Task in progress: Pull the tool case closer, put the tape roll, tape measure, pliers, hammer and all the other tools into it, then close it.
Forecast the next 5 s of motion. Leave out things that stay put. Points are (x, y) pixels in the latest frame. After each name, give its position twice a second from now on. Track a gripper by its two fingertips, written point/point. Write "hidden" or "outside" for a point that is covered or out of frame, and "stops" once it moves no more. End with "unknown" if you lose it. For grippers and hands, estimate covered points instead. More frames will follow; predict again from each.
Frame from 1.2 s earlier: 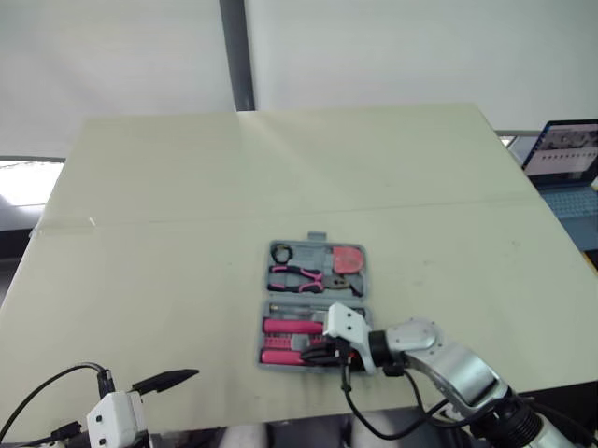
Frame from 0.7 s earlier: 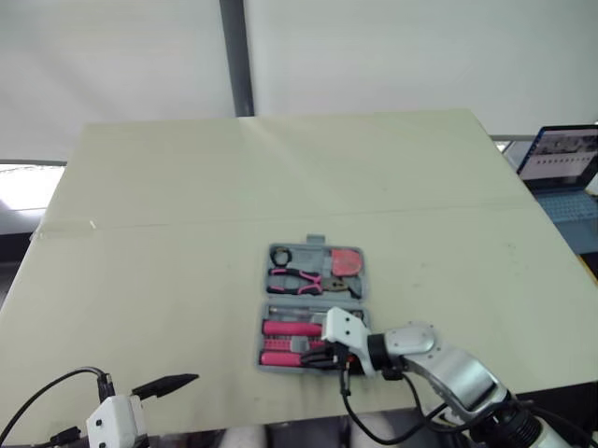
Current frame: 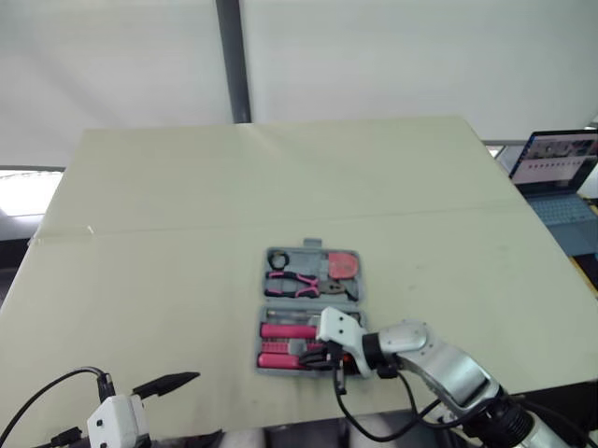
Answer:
grey plastic tool case: (311, 313) (314, 312) (317, 311) (318, 311) (318, 311) (318, 311) (318, 311) (318, 311) (318, 312) (320, 320) (323, 332)
left gripper: (200, 374)/(222, 429) (196, 354)/(221, 399) (187, 331)/(214, 366) (188, 329)/(213, 359) (203, 324)/(213, 338) (226, 315)/(227, 318) (250, 305)/(251, 308) (263, 301)/(264, 303) (270, 299)/(271, 301) (273, 308)/(274, 310) (274, 321)/(274, 323)
right gripper: (299, 357)/(299, 361) (317, 334)/(318, 339) (380, 328)/(368, 354) (422, 343)/(412, 361) (433, 343)/(430, 349) (417, 328)/(417, 331) (391, 312)/(391, 315) (370, 304)/(370, 307) (365, 304)/(365, 306) (364, 309)/(364, 312) (366, 319)/(366, 322)

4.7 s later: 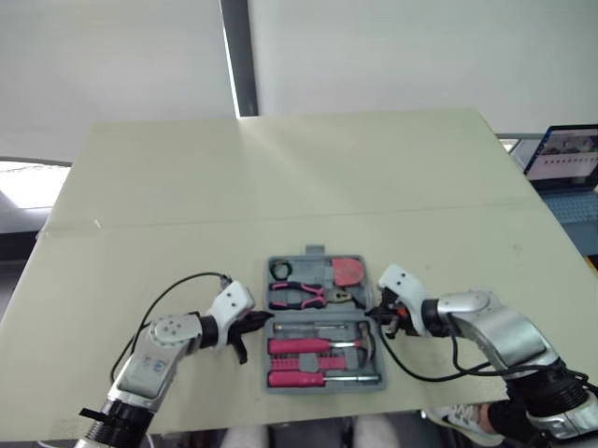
grey plastic tool case: (321, 325) (323, 337) (324, 343) (325, 346) (325, 346) (325, 346) (325, 346) (324, 346) (319, 344) (315, 352) (314, 367)
left gripper: (274, 315)/(274, 316) (274, 326)/(275, 328) (273, 333)/(274, 336) (273, 335)/(274, 338) (274, 342)/(275, 345) (279, 371)/(280, 374) (286, 388)/(286, 392) (291, 388)/(291, 391) (288, 384)/(288, 388) (272, 369)/(272, 373) (253, 357)/(254, 360)
right gripper: (364, 313)/(364, 315) (366, 324)/(366, 327) (366, 326)/(366, 329) (367, 329)/(367, 332) (370, 326)/(368, 329) (383, 302)/(373, 311) (382, 282)/(372, 290) (362, 276)/(359, 276) (347, 278)/(342, 277) (349, 292)/(346, 304) (361, 315)/(361, 341)

